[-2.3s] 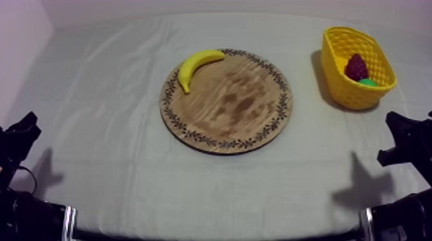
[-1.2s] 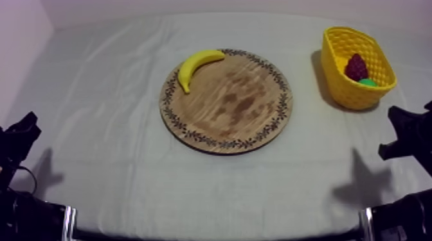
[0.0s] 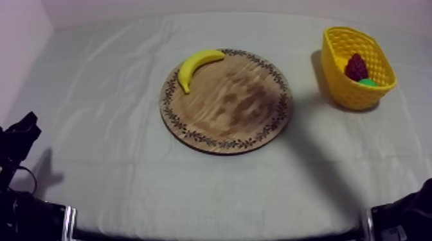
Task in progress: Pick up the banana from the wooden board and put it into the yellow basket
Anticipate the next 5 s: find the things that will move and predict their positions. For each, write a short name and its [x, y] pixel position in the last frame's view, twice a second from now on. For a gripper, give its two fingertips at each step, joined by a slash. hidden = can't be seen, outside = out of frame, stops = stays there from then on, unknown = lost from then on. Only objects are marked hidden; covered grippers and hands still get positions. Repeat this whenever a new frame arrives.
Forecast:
robot's right gripper: outside outside [219, 25]/[220, 25] [189, 38]/[232, 36] [180, 43]/[228, 38] [178, 43]/[221, 38] [180, 57]/[219, 50] [186, 63]/[223, 55] [189, 68]/[223, 60] [190, 66]/[217, 59] [188, 64]/[216, 56]

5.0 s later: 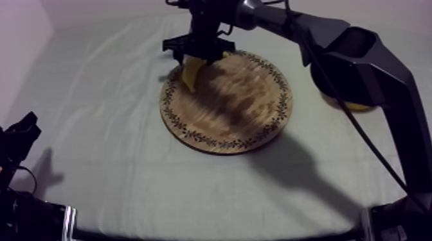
yellow banana: [197, 65] [197, 65] [197, 65] [204, 54] [250, 35] [338, 34] [375, 52] [360, 57] [351, 64] [344, 69] [344, 69]
robot's right gripper: [188, 64]/[216, 56] [186, 65]/[215, 57] [191, 74]/[213, 66] [196, 66]/[211, 60] [236, 36]/[252, 30] [334, 46]/[349, 41] [374, 67]/[389, 65] [362, 67]/[376, 65] [363, 61]/[382, 60] [379, 62]/[385, 61] [396, 70]/[397, 70]

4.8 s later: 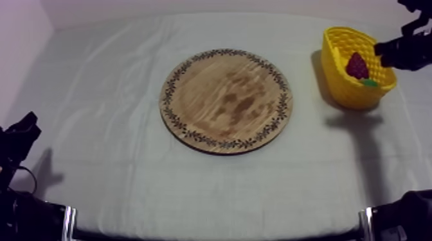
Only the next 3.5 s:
robot's right gripper: [391, 68]/[392, 68] [404, 73]/[404, 73] [406, 103]/[406, 103] [395, 130]/[396, 130] [394, 129]/[394, 129] [394, 125]/[395, 125] [394, 125]/[395, 125] unknown

